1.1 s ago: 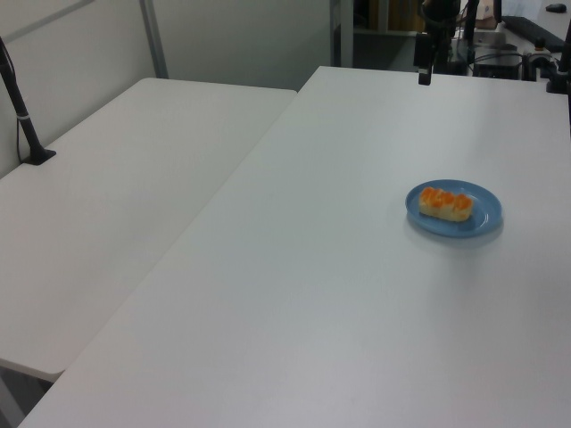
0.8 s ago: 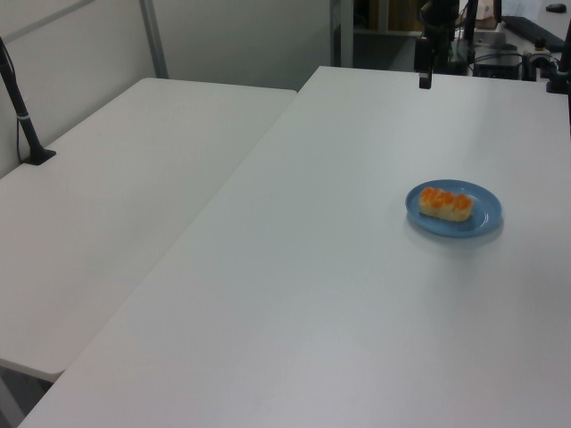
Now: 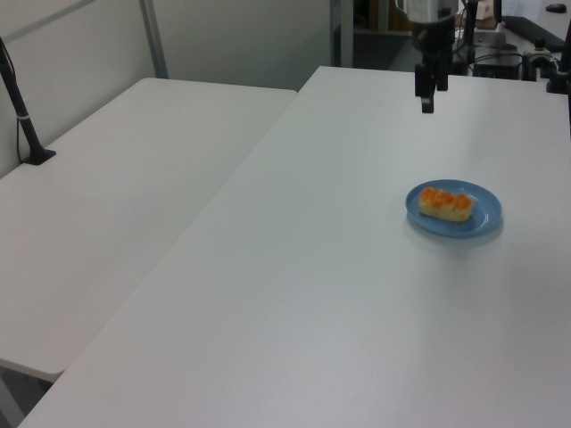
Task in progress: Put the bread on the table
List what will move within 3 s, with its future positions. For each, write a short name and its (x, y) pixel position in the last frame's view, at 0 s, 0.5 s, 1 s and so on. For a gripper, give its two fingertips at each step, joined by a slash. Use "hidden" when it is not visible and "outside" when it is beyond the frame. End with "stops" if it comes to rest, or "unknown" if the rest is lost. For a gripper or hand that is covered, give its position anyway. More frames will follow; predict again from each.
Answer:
orange-topped bread: (445, 204) (445, 204) (445, 204) (445, 201) (431, 175) (382, 157) (347, 184)
gripper: (442, 92)/(429, 113) (451, 148)/(441, 170) (456, 182)/(448, 204) (449, 200)/(446, 209) (437, 172)/(434, 178) (385, 157)/(381, 163) (352, 181)/(347, 190)

